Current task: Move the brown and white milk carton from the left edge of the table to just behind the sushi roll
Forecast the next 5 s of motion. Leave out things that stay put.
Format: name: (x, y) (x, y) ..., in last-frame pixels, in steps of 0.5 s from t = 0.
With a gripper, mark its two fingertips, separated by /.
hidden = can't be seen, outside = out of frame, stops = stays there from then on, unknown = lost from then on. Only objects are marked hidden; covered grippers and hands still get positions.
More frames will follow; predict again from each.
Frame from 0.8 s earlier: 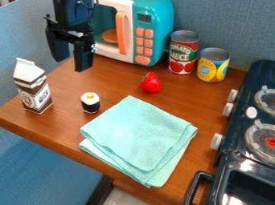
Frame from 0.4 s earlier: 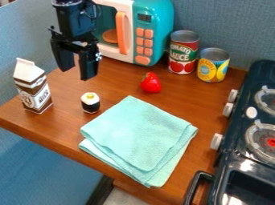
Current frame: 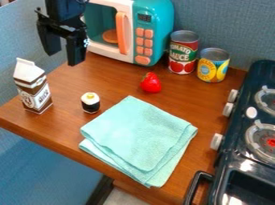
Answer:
brown and white milk carton: (33, 87) (33, 87) (33, 87) (33, 87) (33, 87) (33, 87) (33, 87) (32, 87) (34, 86) (43, 66) (59, 51)
black robot gripper: (54, 53)/(76, 63) (35, 37)/(57, 48) (28, 37)/(50, 46) (22, 37)/(44, 45) (15, 42)/(35, 49) (13, 53)/(32, 59) (14, 62)/(32, 68) (16, 67)/(35, 72) (19, 71)/(40, 78) (28, 49)/(49, 57) (45, 35)/(66, 42)

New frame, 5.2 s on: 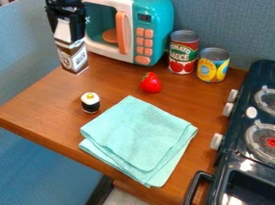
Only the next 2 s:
brown and white milk carton: (71, 48) (76, 50) (76, 62) (78, 64) (79, 64)
black robot gripper: (58, 33)/(77, 39) (64, 36)/(82, 43) (64, 48)/(82, 55) (66, 42)/(85, 49) (59, 30)/(79, 37)

